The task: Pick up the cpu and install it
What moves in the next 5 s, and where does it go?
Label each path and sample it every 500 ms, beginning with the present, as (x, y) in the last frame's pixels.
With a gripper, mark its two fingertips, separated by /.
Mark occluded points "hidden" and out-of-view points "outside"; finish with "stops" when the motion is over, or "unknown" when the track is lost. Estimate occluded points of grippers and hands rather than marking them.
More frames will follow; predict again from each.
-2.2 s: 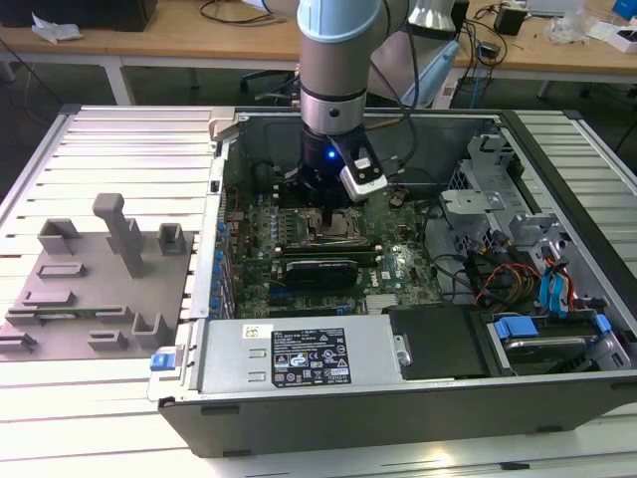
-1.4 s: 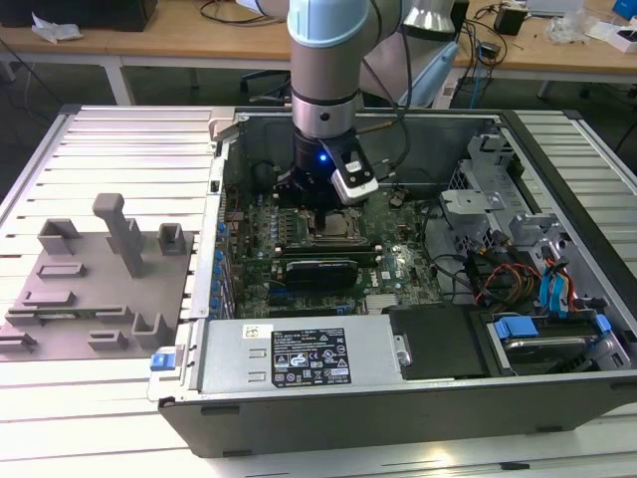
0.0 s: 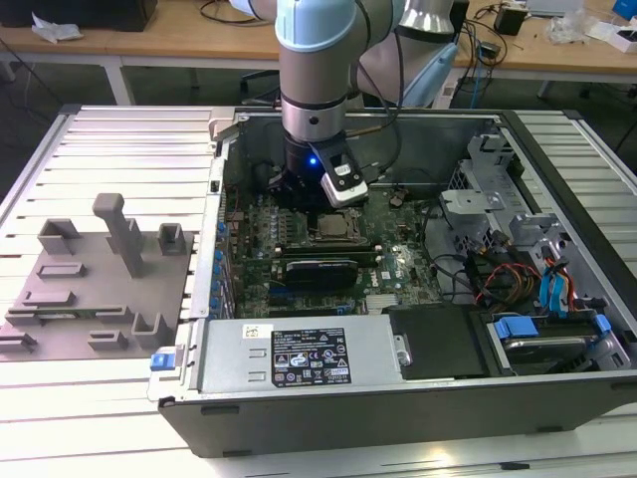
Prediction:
gripper: (313, 228)/(312, 228) (316, 228)/(315, 228) (316, 228)/(316, 228) (316, 226)/(316, 226) (317, 226)/(317, 226) (319, 226)/(319, 226) stops

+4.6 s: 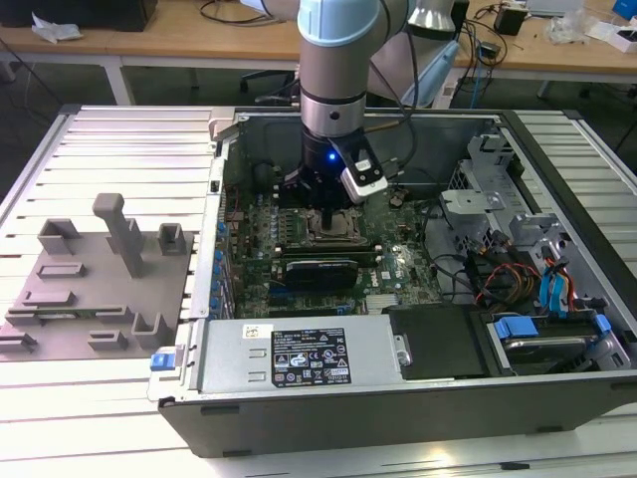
gripper: (327, 225)/(327, 225) (322, 225)/(321, 225) (316, 225)/(316, 225) stops

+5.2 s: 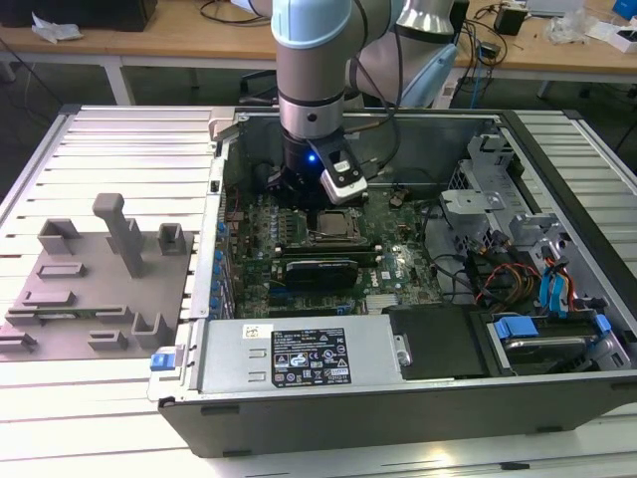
gripper: (313, 226)/(312, 226) (312, 227)/(312, 227) (310, 227)/(310, 227) (308, 227)/(308, 227) (308, 226)/(308, 226) (308, 223)/(308, 223) (309, 220)/(308, 220) (315, 220)/(315, 220) (334, 219)/(334, 219) (337, 219)/(337, 219) (338, 215)/(337, 215)

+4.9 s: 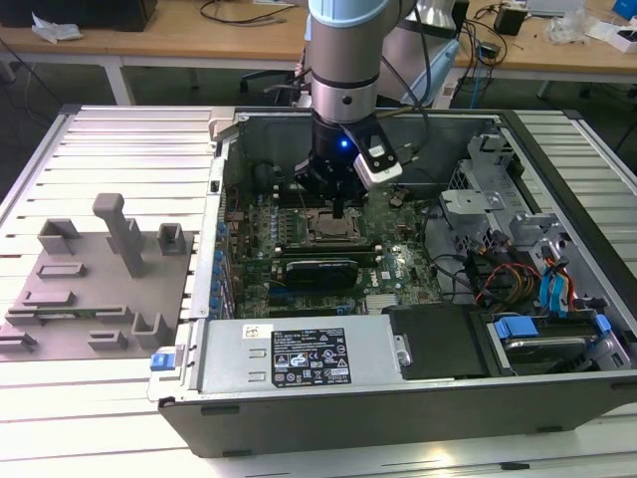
gripper: (338, 215)/(337, 215) (338, 213)/(338, 213) (338, 213)/(338, 213) (338, 213)/(338, 213) (336, 213)/(336, 213) (326, 213)/(325, 213) (315, 213)/(314, 213) (308, 213)/(308, 213) (308, 209)/(308, 209) (308, 207)/(308, 207) (299, 207)/(299, 207)

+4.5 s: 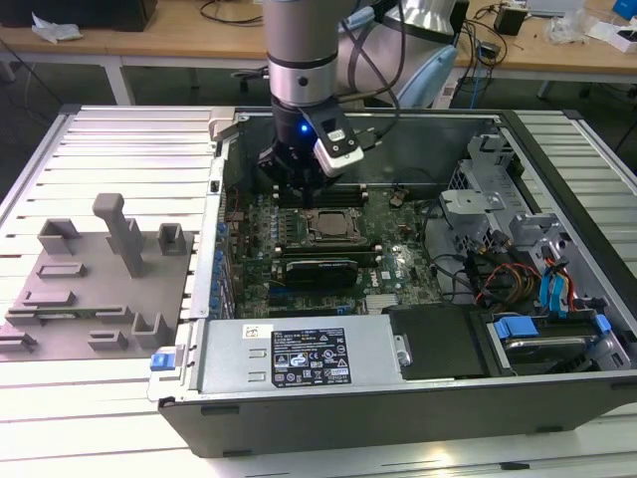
metal CPU socket lever: (302, 197) (302, 197) (302, 197) (302, 197) (302, 197) (302, 197) (303, 196) (315, 197) (326, 200) stops
gripper: (308, 207)/(308, 207) (299, 207)/(299, 207) (292, 204)/(292, 204) (289, 199)/(289, 199) (287, 195)/(286, 195) (288, 191)/(287, 191) (294, 191)/(294, 191) (305, 191)/(304, 191) (315, 192)/(315, 192) (316, 193)/(315, 193) (323, 197)/(323, 197)

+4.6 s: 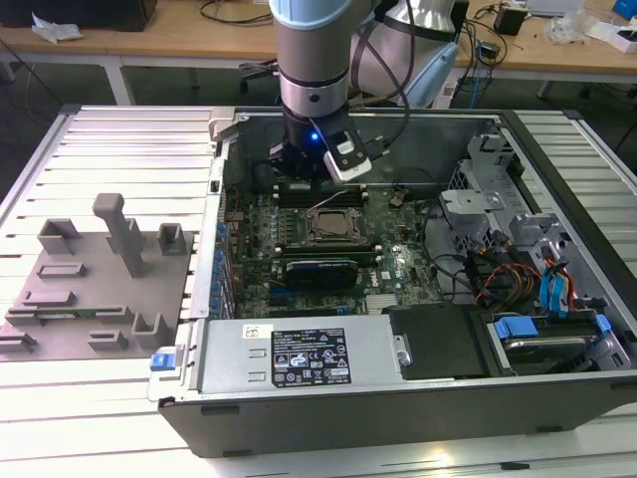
gripper: (316, 194)/(316, 194) (325, 197)/(325, 197) (328, 197)/(328, 197) (328, 194)/(328, 194) (330, 198)/(330, 198) (333, 199)/(333, 199) (339, 200)/(339, 200) (337, 200)/(337, 200) stops

